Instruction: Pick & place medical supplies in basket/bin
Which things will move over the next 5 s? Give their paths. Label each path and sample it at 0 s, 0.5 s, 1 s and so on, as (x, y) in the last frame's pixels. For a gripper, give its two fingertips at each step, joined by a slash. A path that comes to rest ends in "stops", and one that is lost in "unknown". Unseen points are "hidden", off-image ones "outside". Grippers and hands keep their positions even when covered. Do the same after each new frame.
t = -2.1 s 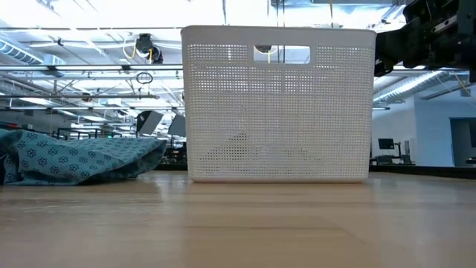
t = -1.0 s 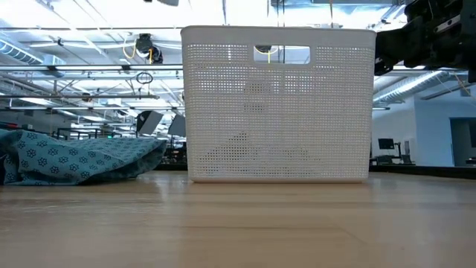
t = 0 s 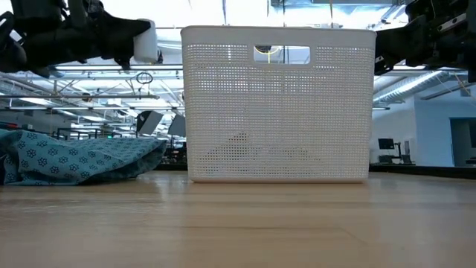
white plastic bottle: (145, 41) (206, 42) (266, 43) hidden hidden hidden hidden hidden hidden hidden hidden
robot's left gripper: (156, 32)/(150, 24) (182, 27)/(183, 18) (268, 31)/(271, 22) (306, 91)/(310, 82) (310, 116)/(315, 109) (313, 122)/(316, 119) (312, 125)/(316, 121) (321, 119)/(325, 114) (314, 70)/(317, 62) (228, 0)/outside (171, 16)/(171, 16)
robot's right gripper: (366, 44)/(366, 44) (366, 44)/(366, 44) (365, 42)/(365, 42) (366, 42)/(366, 42) (366, 42)/(366, 42) (366, 42)/(366, 42) (366, 42)/(366, 42) (366, 42)/(366, 42) (366, 42)/(366, 42) (371, 33)/(371, 33) (374, 34)/(374, 34)

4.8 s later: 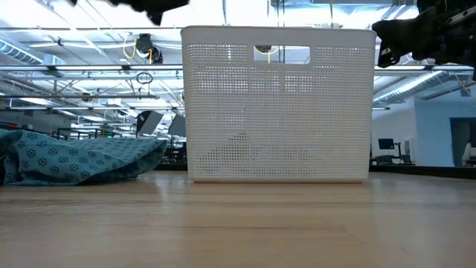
robot's left gripper: (191, 2)/(191, 1) (139, 27)/(139, 27) (126, 51)/(126, 51) (126, 52)/(126, 52) (128, 57)/(128, 56) (129, 76)/(128, 75) (130, 72)/(128, 71) stops
robot's right gripper: (374, 30)/(374, 30) (376, 32)/(376, 32) (373, 43)/(373, 43) (373, 49)/(373, 49) (375, 37)/(375, 37) stops

